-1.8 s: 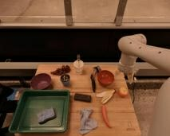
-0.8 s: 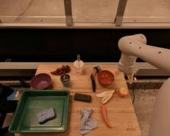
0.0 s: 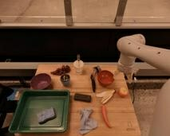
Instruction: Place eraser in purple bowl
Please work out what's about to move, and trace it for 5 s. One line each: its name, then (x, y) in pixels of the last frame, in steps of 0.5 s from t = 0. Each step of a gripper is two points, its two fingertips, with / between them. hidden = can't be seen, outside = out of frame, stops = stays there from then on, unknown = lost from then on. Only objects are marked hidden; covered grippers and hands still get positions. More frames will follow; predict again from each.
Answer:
black rectangular eraser: (83, 98) (83, 98) (83, 98) (83, 98) (83, 98) (83, 98) (83, 98) (83, 98) (84, 97) (89, 93) (87, 80)
robot's right gripper: (116, 78)/(133, 82) (102, 80)/(118, 81) (90, 90)/(104, 84) (89, 91)/(103, 85) (79, 94)/(91, 86) (79, 97)/(90, 89) (79, 99)/(89, 92) (79, 101)/(88, 93) (82, 99)/(86, 95) (87, 93)/(88, 93) (92, 79)/(93, 79)

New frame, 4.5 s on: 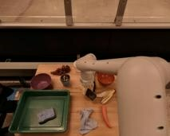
black rectangular eraser: (89, 93) (87, 80) (82, 68) (68, 63) (63, 62) (59, 63) (51, 66) (43, 70) (39, 75) stops
robot's right gripper: (87, 93)/(88, 93) (92, 79)/(93, 79) (83, 68)/(84, 67) (66, 62)/(67, 61) (61, 61)/(62, 61) (61, 61)/(62, 61) (56, 64)/(57, 63) (43, 67)/(44, 66) (35, 76)/(38, 73) (35, 76)/(39, 73) (36, 75)/(38, 73)

